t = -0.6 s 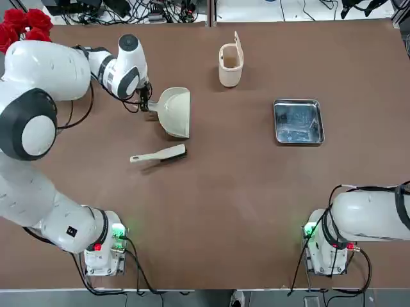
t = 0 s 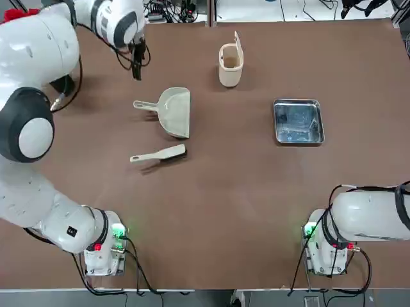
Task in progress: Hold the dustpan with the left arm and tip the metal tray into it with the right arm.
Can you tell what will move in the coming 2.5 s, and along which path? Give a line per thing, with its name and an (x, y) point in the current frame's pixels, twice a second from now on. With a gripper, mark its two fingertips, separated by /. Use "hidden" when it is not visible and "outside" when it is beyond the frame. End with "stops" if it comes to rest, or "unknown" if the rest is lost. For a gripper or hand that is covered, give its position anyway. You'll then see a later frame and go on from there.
left gripper: (138, 80)/(136, 76) (123, 58)/(118, 53) (108, 44)/(99, 37) (93, 33)/(81, 24) (77, 26)/(61, 16) (70, 25)/(53, 14)

